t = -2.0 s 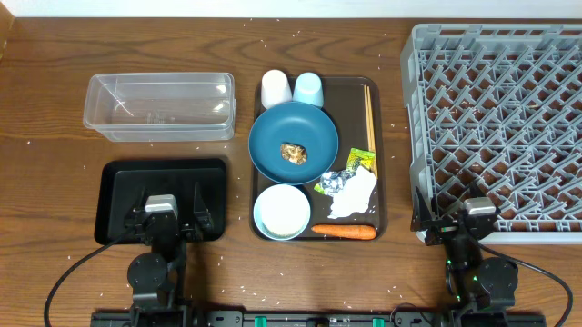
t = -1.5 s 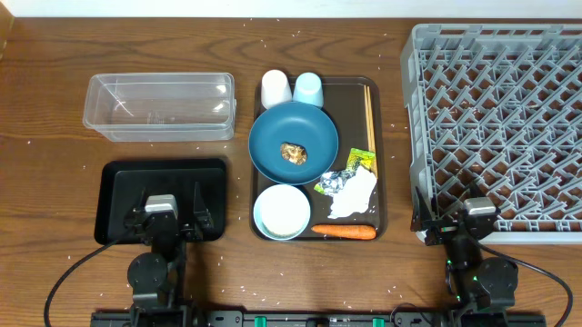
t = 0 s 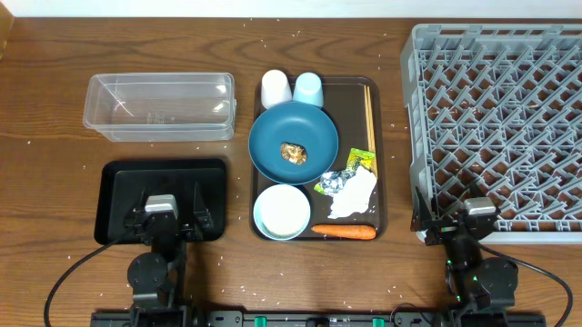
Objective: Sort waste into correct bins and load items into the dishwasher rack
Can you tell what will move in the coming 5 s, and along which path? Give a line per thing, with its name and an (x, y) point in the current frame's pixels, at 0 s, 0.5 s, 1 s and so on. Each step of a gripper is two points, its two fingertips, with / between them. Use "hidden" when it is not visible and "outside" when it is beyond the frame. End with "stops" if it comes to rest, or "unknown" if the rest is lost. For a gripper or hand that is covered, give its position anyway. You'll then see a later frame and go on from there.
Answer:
left gripper: (144, 188)/(197, 183) (144, 188)/(197, 183) (144, 188)/(197, 183) (144, 188)/(197, 183) (144, 188)/(197, 183) (144, 188)/(197, 183) (144, 188)/(197, 183) (144, 188)/(197, 183) (144, 188)/(197, 183) (144, 188)/(197, 183) (213, 186)/(247, 203)
right gripper: (417, 188)/(474, 184) (417, 188)/(474, 184) (407, 193)/(460, 181) (398, 198)/(445, 180) (390, 206)/(425, 183) (382, 213)/(406, 187) (411, 193)/(449, 183) (440, 173)/(493, 179) (477, 185)/(525, 201) (479, 193)/(523, 203) (470, 212)/(514, 216)

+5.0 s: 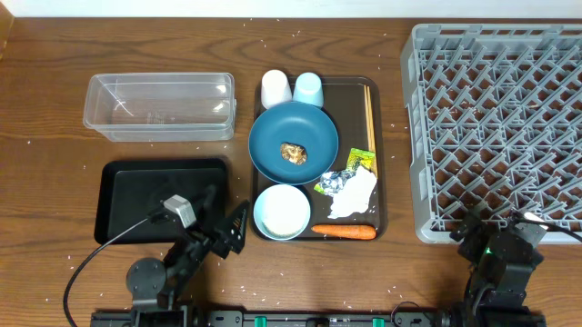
left gripper: (213, 186)/(247, 203) (223, 192)/(256, 213) (262, 194)/(290, 216) (293, 195)/(317, 218) (295, 195)/(318, 215) (297, 195)/(318, 212) (298, 195)/(318, 210) (297, 198)/(317, 212) (296, 202)/(316, 214) (296, 203)/(312, 215) (298, 205)/(310, 214)

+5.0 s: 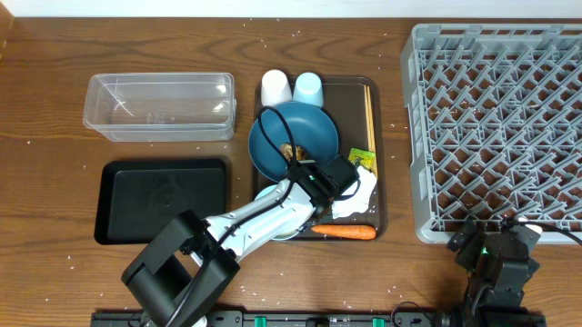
light blue bowl: (279, 212) (278, 212) (278, 212) (278, 212) (278, 212) (278, 212) (278, 212) (275, 210) (256, 203) (216, 187) (201, 185)
white rice: (280, 212) (279, 212) hidden hidden (279, 213) (279, 213) (279, 213) (279, 213) hidden (214, 191) (194, 193)
left gripper: (298, 205)/(310, 214) (299, 207)/(308, 214) (300, 207)/(308, 213) (300, 207)/(308, 213) (300, 207)/(308, 213) (300, 207)/(308, 213) (300, 207)/(308, 213) (296, 205)/(304, 210) (277, 193)/(286, 198) (232, 172)/(239, 172) (212, 170)/(217, 164)

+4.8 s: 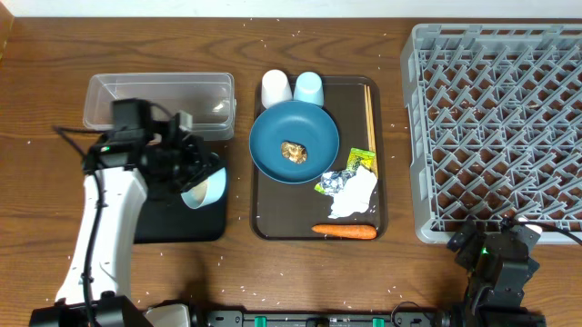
light blue bowl: (202, 183) (199, 189) (194, 183) (183, 176) (183, 171) (179, 169) (176, 168) (176, 167) (176, 167) (172, 165) (169, 167)
white rice: (197, 186) (188, 203) (183, 213) stops
left gripper: (215, 167)/(220, 161) (208, 175)/(213, 168) (198, 170)/(203, 163) (185, 164)/(189, 158) (181, 159)/(185, 152) (176, 157)/(181, 150) (173, 155)/(177, 148) (173, 155)/(177, 148) (173, 155)/(177, 147) (170, 153)/(175, 146) (167, 154)/(172, 147)

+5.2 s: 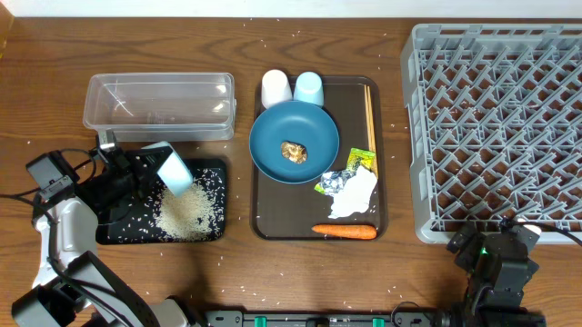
light blue bowl: (168, 168) (175, 176) (173, 176) (175, 181) (176, 172) (178, 171) (175, 166) (172, 161) (180, 168) (188, 176) hidden
left gripper: (167, 155)/(172, 148) (174, 163)/(178, 155) (174, 164)/(178, 156) (177, 169)/(182, 163) (172, 159)/(177, 152) (170, 156)/(174, 149) (169, 153)/(174, 145) (169, 149)/(173, 142) (183, 157)/(188, 149) (203, 169)/(208, 163) (215, 178)/(220, 175)

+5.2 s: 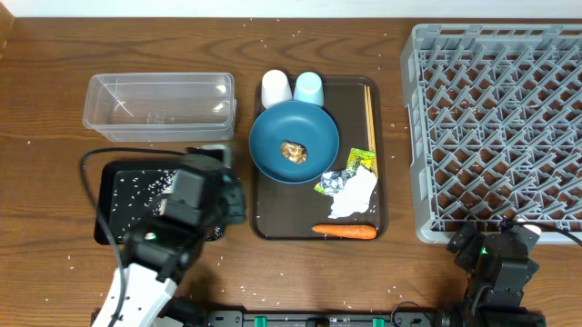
light blue bowl: hidden (200, 172) (196, 154) (181, 160) (198, 158) (235, 170) (262, 198) (278, 210) (281, 212) stops
left gripper: (219, 182)/(226, 180) (220, 169)/(227, 167) (204, 145)/(209, 137) (174, 144)/(180, 137) (196, 145)/(201, 138) (246, 163)/(251, 156) (282, 196)/(289, 199) (299, 210)/(307, 215) (299, 207)/(311, 214) (296, 201)/(313, 211) (295, 173)/(314, 184)

